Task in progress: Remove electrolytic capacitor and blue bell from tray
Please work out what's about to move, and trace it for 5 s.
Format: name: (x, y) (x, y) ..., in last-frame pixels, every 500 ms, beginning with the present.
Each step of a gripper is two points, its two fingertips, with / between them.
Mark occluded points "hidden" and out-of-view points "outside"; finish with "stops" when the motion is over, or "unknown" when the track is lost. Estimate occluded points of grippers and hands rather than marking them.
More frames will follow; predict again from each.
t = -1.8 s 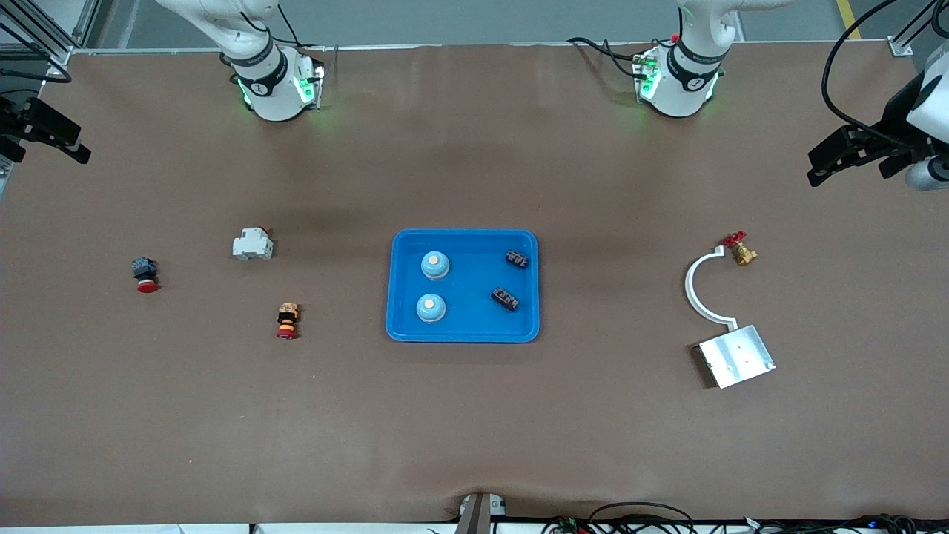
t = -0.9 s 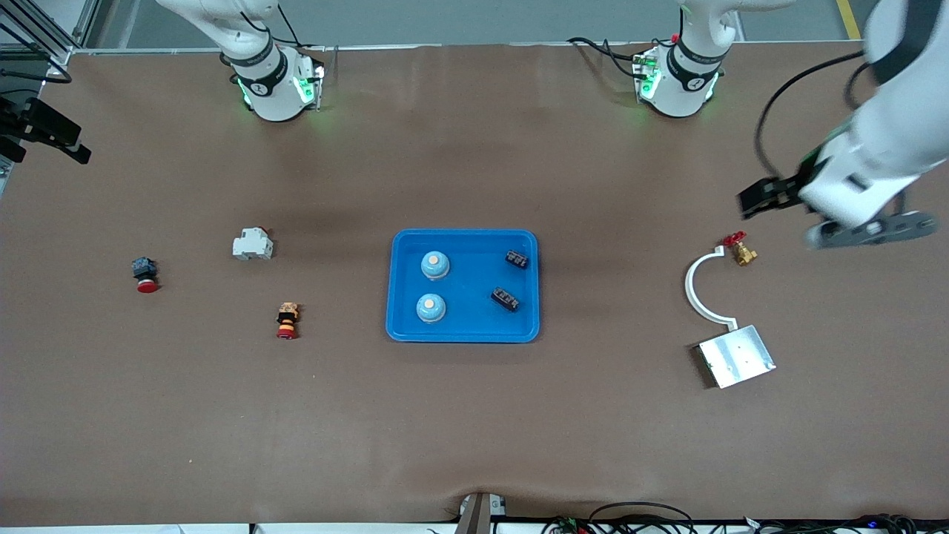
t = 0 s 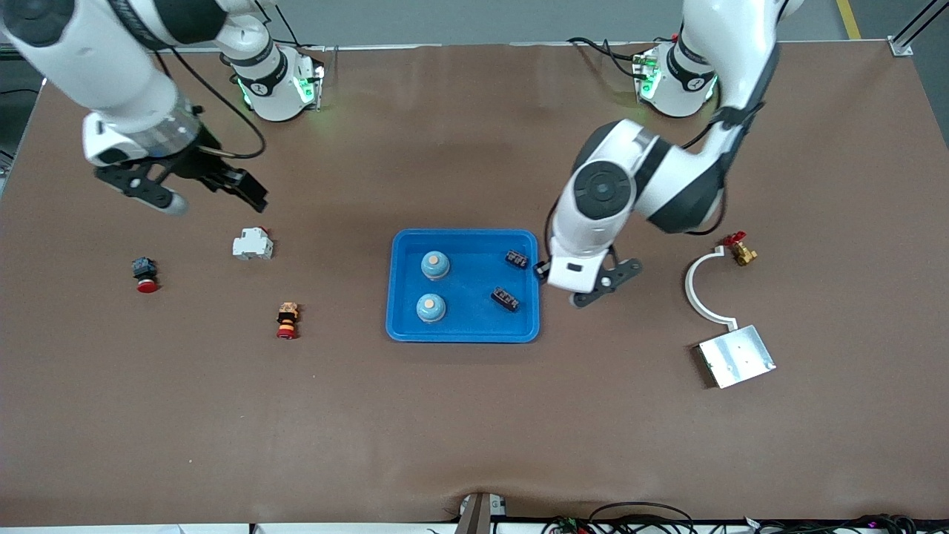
light blue bell: (430, 307) (430, 307) (430, 307) (430, 307) (430, 307) (430, 307) (430, 307) (432, 306) (389, 294) (284, 273) (190, 253)
black electrolytic capacitor: (516, 258) hidden hidden hidden hidden hidden hidden hidden (727, 288) stops
robot's left gripper: (550, 278)/(581, 259) (510, 278)/(529, 256) (509, 274)/(521, 252) (507, 270)/(517, 251) (509, 280)/(515, 267) (591, 297)/(597, 283) (675, 295)/(684, 282) (725, 297)/(734, 286) (724, 295)/(737, 281) (690, 299)/(718, 268) (584, 300)/(605, 264)
robot's right gripper: (217, 188)/(260, 207) (331, 218)/(364, 241) (392, 249)/(421, 274) (406, 282)/(434, 309) (410, 294)/(437, 320) (411, 297)/(437, 322) (413, 299)/(437, 322) (424, 300)/(441, 318) (386, 293)/(409, 311) (238, 283)/(267, 292) (162, 257)/(189, 259)

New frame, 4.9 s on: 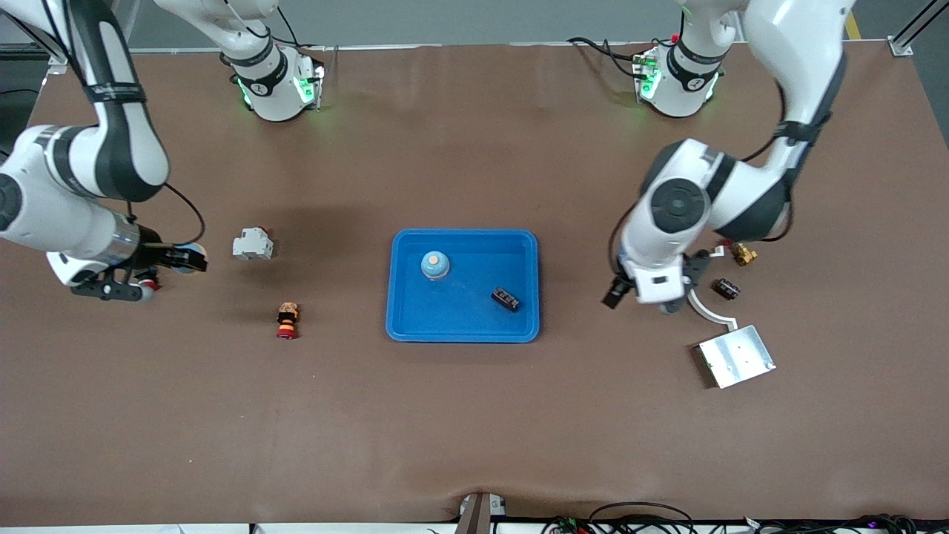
light blue bell: (191, 255) (185, 246) (179, 238) (184, 239) (191, 242) stops
black electrolytic capacitor: (506, 300) (506, 300) (506, 300) hidden hidden hidden hidden hidden (663, 307) stops
robot's left gripper: (608, 299)/(631, 264) (505, 308)/(523, 273) (494, 308)/(508, 283) (499, 305)/(509, 286) (500, 310)/(505, 299) (552, 319)/(557, 306) (646, 314)/(653, 302) (654, 317)/(662, 304) (670, 320)/(679, 305) (674, 333)/(693, 302) (674, 342)/(697, 306)
robot's right gripper: (173, 263)/(201, 266) (155, 249)/(181, 249) (168, 243)/(193, 243) (175, 246)/(198, 247) (180, 247)/(204, 248) (167, 251)/(202, 251) (188, 240)/(225, 247) (301, 218)/(334, 235) (386, 212)/(416, 235) (419, 247)/(446, 272) (423, 256)/(449, 280)

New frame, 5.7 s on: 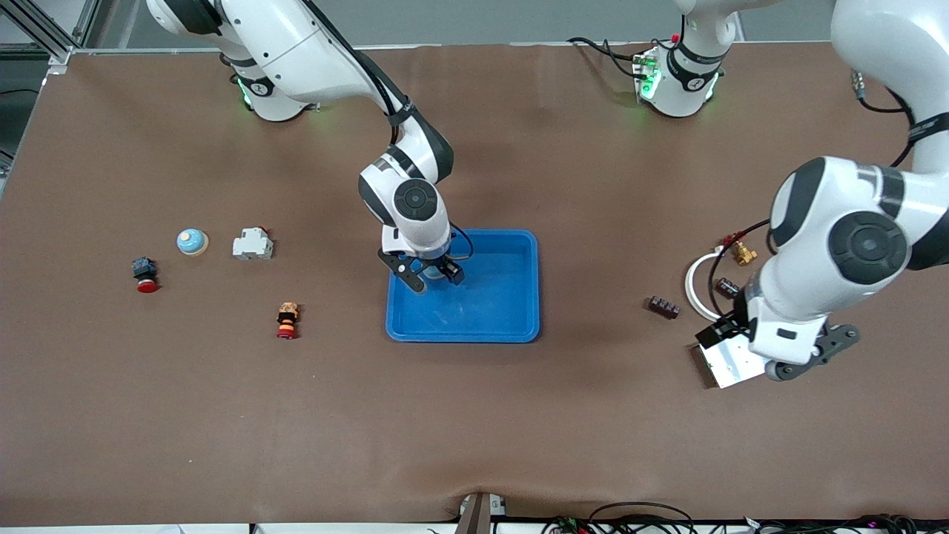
light blue bell: (434, 264) (434, 264) (434, 264) (384, 272) (279, 280) (215, 285) (214, 295) (232, 301) stops
robot's left gripper: (709, 340)/(752, 314) (773, 302)/(830, 284) (809, 245)/(871, 235) (814, 199)/(878, 191) (811, 197)/(875, 191) (805, 191)/(870, 185) (792, 190)/(856, 185) (789, 190)/(854, 186) (780, 190)/(844, 185) stops
robot's right gripper: (425, 254)/(452, 278) (426, 255)/(450, 277) (431, 261)/(449, 276) (386, 264)/(408, 281) (266, 275)/(293, 286) (197, 282)/(223, 287) (201, 292)/(225, 296) (219, 298)/(244, 301) (223, 305)/(249, 308) (214, 310)/(250, 314) (177, 305)/(217, 310)

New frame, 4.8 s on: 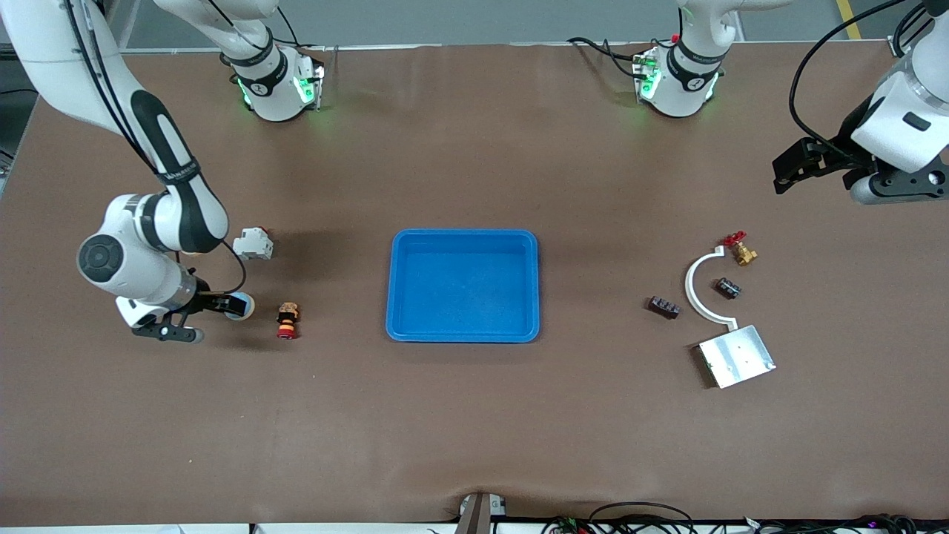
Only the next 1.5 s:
robot's right gripper: (203, 308)/(240, 312) (138, 279)/(185, 285) (77, 228)/(134, 234) (65, 203)/(120, 209)

